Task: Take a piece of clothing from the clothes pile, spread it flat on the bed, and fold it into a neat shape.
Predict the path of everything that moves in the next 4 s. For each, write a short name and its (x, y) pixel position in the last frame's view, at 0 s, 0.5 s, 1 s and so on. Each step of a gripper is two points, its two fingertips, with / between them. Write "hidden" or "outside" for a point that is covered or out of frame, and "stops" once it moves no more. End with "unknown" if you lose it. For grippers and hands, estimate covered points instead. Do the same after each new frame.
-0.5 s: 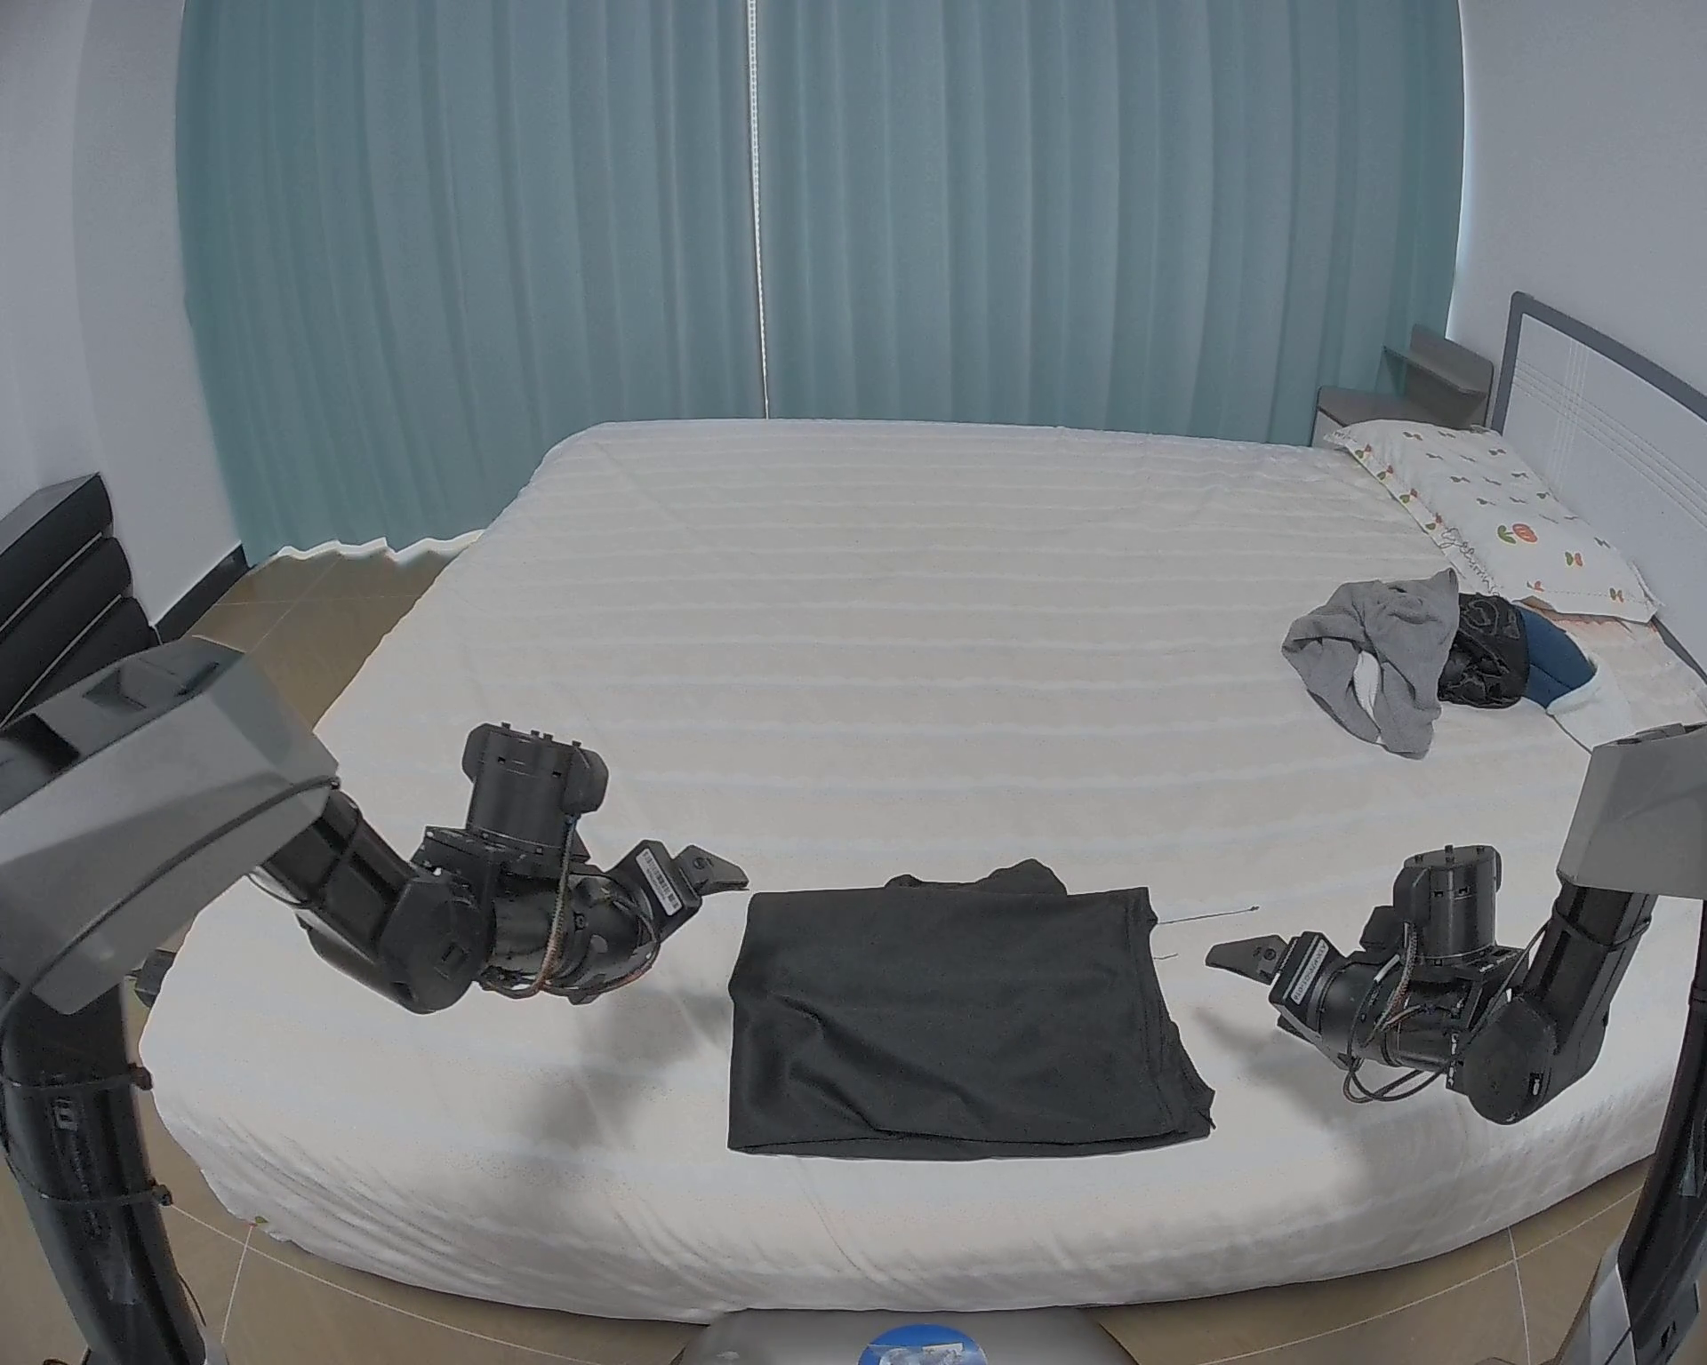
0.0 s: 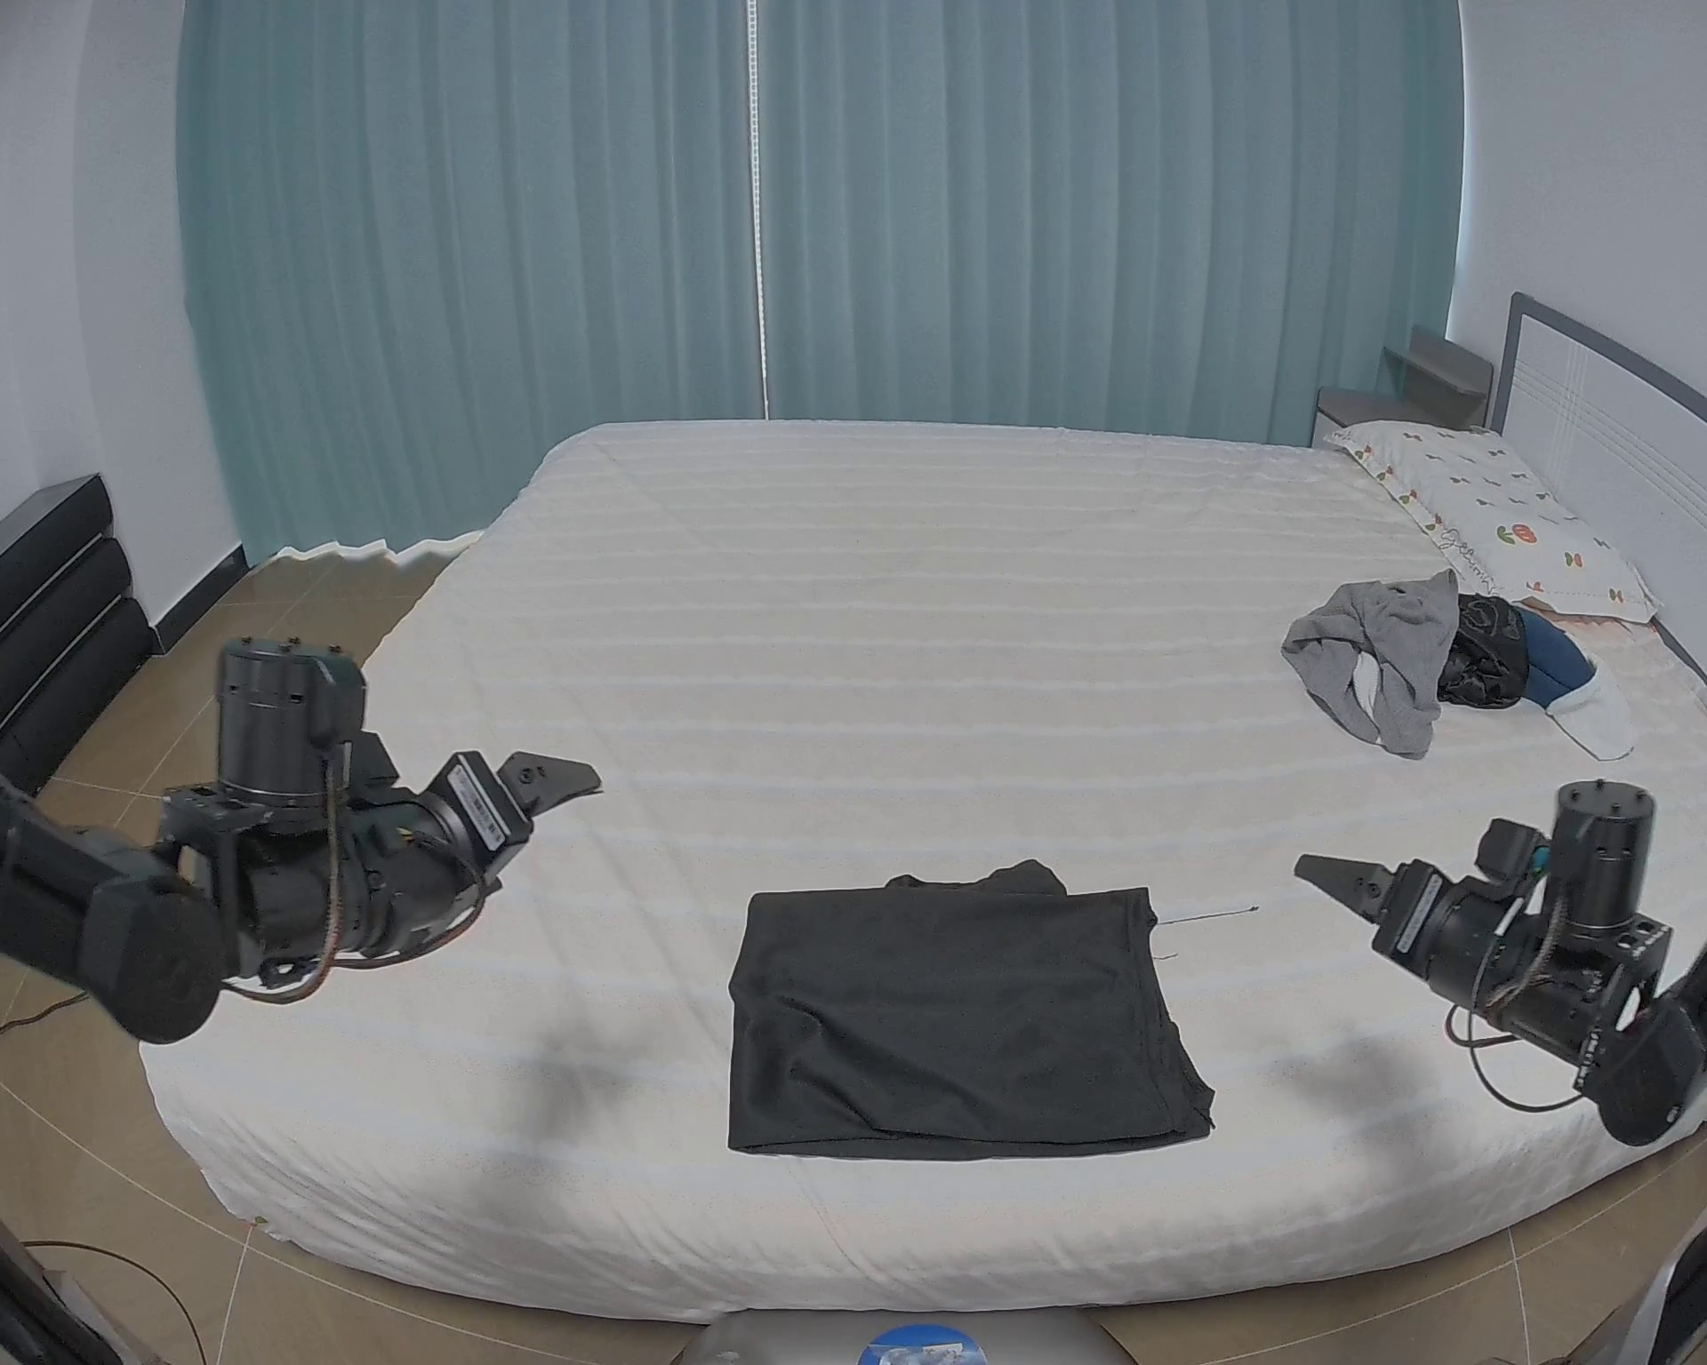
robot's left gripper: (475, 872)/(572, 776) (225, 838)/(327, 758) outside/(50, 929) outside outside (17, 1114)/(114, 1133) (36, 1118)/(143, 1155) (76, 1134)/(191, 1192) (83, 1136)/(204, 1203)
robot's right gripper: (1327, 841)/(1400, 893) (1520, 901)/(1582, 913) (1603, 1115)/(1674, 1051) (1635, 1153)/outside (1636, 1118)/outside (1603, 1147)/(1694, 1086) stops

